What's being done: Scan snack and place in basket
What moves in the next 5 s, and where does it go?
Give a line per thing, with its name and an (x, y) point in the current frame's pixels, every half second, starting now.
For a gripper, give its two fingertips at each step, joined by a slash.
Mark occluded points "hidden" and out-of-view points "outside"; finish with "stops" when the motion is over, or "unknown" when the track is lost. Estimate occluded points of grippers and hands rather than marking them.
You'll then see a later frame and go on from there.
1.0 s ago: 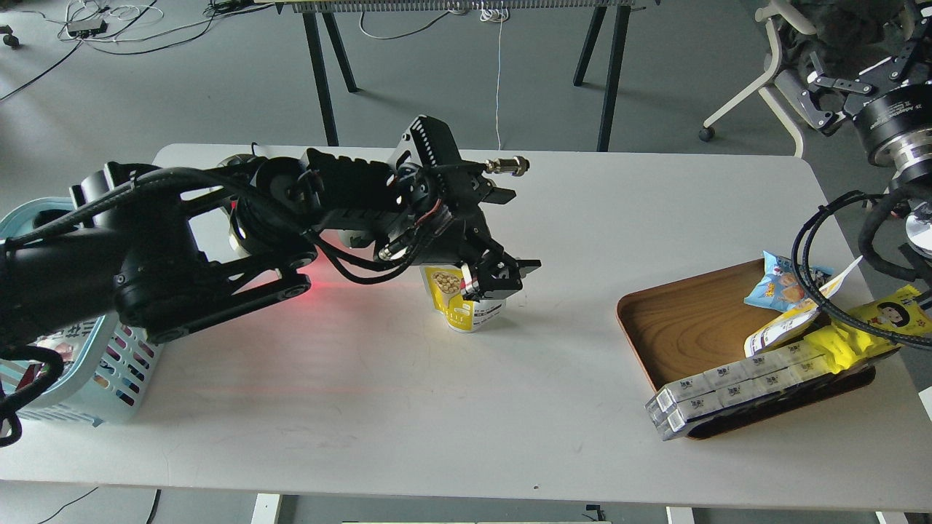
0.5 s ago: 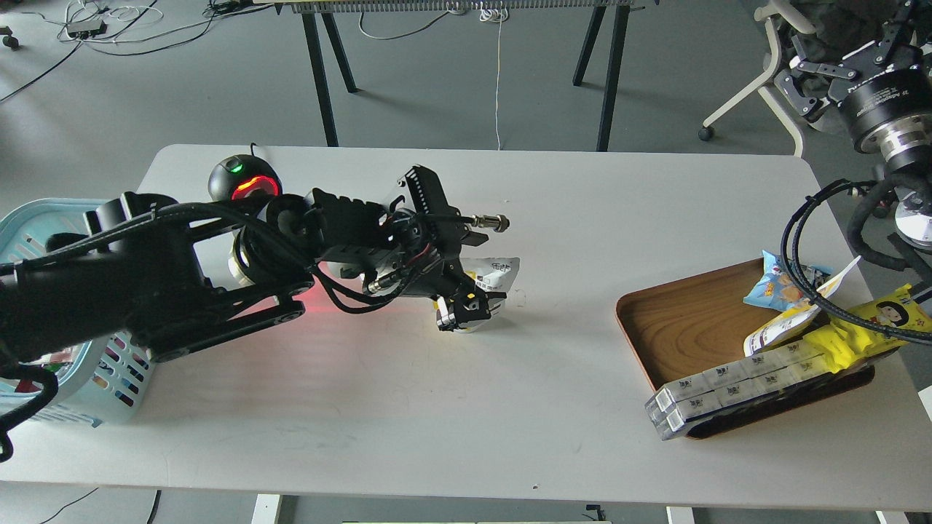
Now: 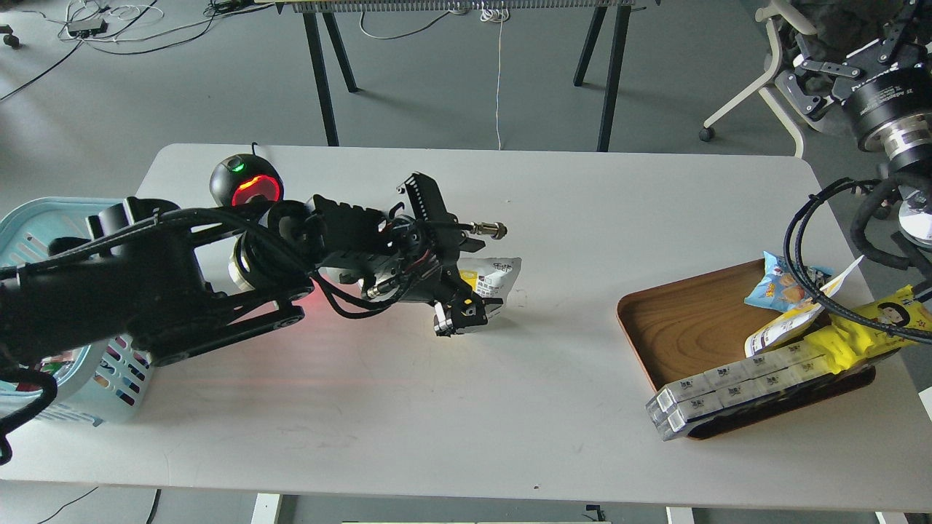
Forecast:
yellow and white snack pouch: (472, 293) (472, 293) (424, 266) (376, 240) (329, 239) (310, 236) (264, 216) (116, 190) (39, 256) (56, 305) (68, 319)
robot's left gripper: (493, 306)/(474, 255) (473, 280)/(470, 272) (457, 265)/(457, 265) (395, 224)/(395, 224) (308, 221)/(308, 221) (298, 219)/(298, 219) (233, 194)/(233, 194) (62, 168)/(62, 168) outside outside outside
robot's right gripper: outside/(797, 48) outside/(802, 43) outside/(804, 44) outside/(815, 40) outside/(816, 39) outside/(819, 39) outside/(824, 37) stops

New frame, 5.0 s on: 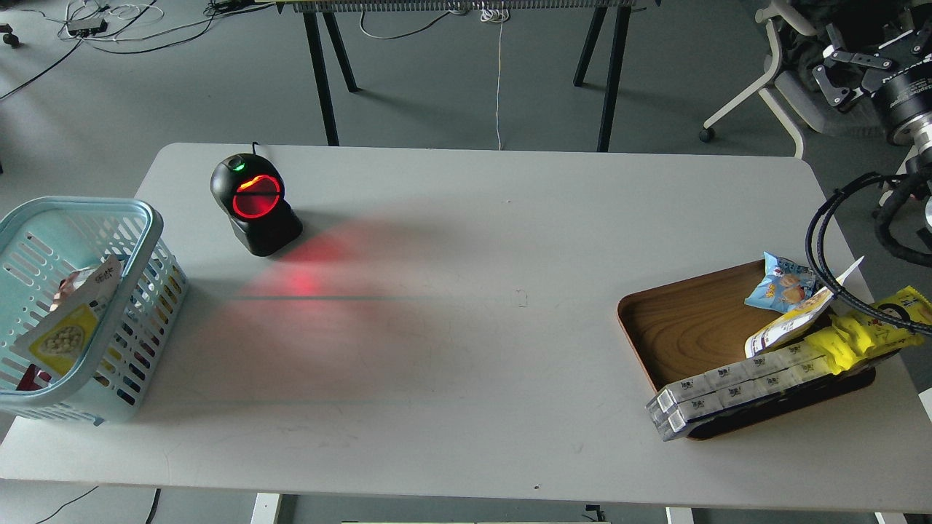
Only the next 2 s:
robot's left gripper: outside outside outside outside/(187, 24) unknown
robot's right gripper: outside/(828, 37) outside/(842, 12) outside/(827, 7) outside/(810, 24) unknown

